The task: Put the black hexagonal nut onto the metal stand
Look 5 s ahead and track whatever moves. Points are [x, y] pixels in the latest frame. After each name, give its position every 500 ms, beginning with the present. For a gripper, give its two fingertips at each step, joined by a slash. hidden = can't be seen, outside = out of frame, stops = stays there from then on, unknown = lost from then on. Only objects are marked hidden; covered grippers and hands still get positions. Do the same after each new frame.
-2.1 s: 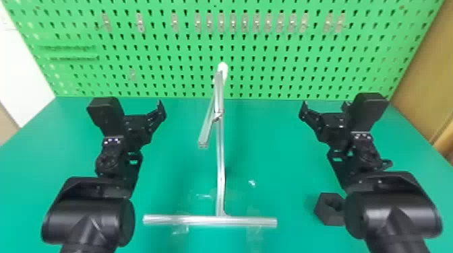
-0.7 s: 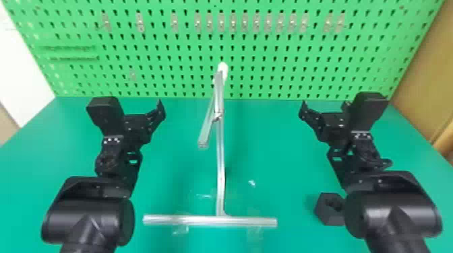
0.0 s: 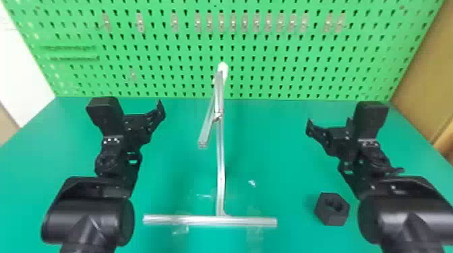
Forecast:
black hexagonal nut: [332, 209] [332, 209] [332, 209] [332, 209] [332, 208] [332, 208] [333, 208] [333, 208] [336, 184] [328, 112] [302, 62]
robot's right gripper: [310, 115]/[346, 115] [318, 163]/[351, 160] [326, 190]/[359, 186] [327, 200]/[358, 197] [327, 197]/[357, 194] [331, 193]/[362, 190] [333, 198]/[359, 195] [336, 202]/[348, 201] [340, 179]/[349, 178] [330, 104]/[339, 101] [304, 51]/[312, 46]

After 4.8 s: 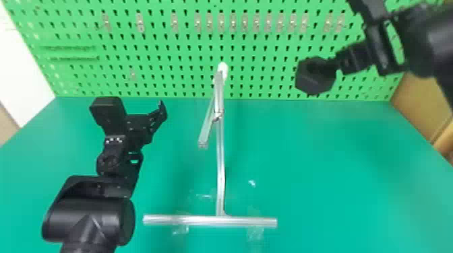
black hexagonal nut: [316, 76] [282, 41] [248, 36] [228, 46] [224, 56] [223, 59] [221, 73] [220, 87] [218, 101] [221, 103] [222, 105]
robot's right gripper: [316, 68]/[324, 63] [281, 33]/[289, 28] [247, 27]/[254, 22] [226, 37]/[232, 32] [223, 48]/[229, 43] [221, 51]/[228, 47] [219, 56]/[225, 51] [217, 59]/[223, 54] [214, 62]/[226, 54] [212, 63]/[234, 48] [227, 29]/[250, 20]

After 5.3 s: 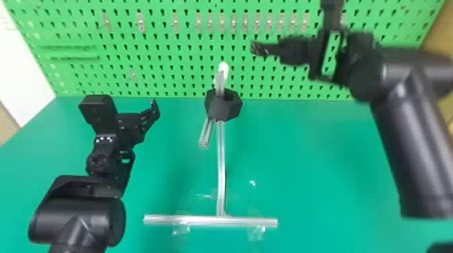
robot's left gripper: [117, 101]/[155, 100] [116, 101]/[154, 100] [120, 102]/[157, 101] [122, 106]/[159, 105] [124, 111]/[160, 109] [130, 109]/[166, 108] stops
robot's right gripper: [249, 42]/[275, 38] [299, 90]/[330, 93] [312, 102]/[350, 104] [309, 104]/[348, 105] [309, 105]/[347, 106] [315, 108]/[353, 110] [313, 113]/[352, 113] stops

